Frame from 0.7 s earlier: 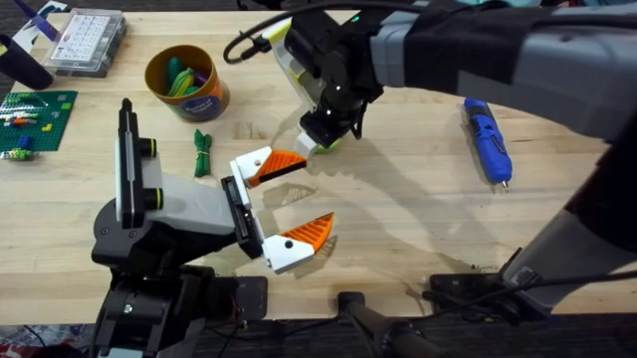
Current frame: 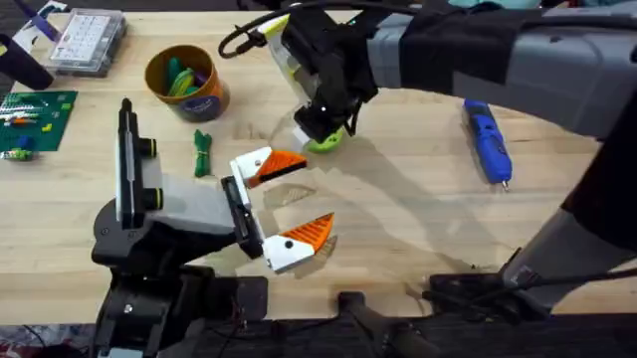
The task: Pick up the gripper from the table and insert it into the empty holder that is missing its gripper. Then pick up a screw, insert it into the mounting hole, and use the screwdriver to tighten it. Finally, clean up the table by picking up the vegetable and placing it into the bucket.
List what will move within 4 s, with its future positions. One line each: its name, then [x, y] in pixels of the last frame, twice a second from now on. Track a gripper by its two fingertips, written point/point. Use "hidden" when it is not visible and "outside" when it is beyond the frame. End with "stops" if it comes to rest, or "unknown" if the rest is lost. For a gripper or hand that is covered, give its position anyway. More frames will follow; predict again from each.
right gripper: [306, 145]/[329, 127] [304, 143]/[327, 126] [302, 140]/[324, 124] [305, 136]/[319, 126] [310, 133]/[314, 130] [310, 130]/[314, 127] [308, 119]/[312, 116] [306, 100]/[319, 90] [308, 87]/[331, 69]

